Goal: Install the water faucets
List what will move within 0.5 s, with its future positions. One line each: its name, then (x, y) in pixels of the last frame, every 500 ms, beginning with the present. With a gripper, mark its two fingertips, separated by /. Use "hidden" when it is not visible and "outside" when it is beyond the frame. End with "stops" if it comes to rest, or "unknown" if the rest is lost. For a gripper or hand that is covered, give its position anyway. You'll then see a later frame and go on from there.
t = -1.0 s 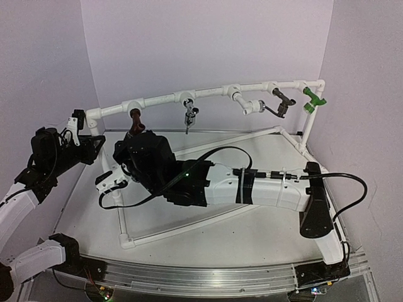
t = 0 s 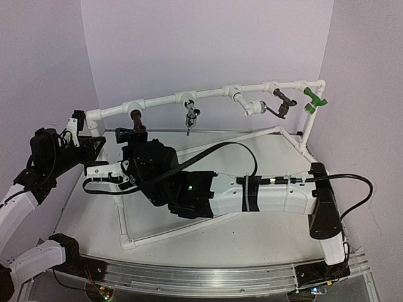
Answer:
left gripper: (105, 138)/(97, 138) (109, 143)/(87, 140)
right gripper: (133, 140)/(134, 130) (144, 157)/(169, 117)

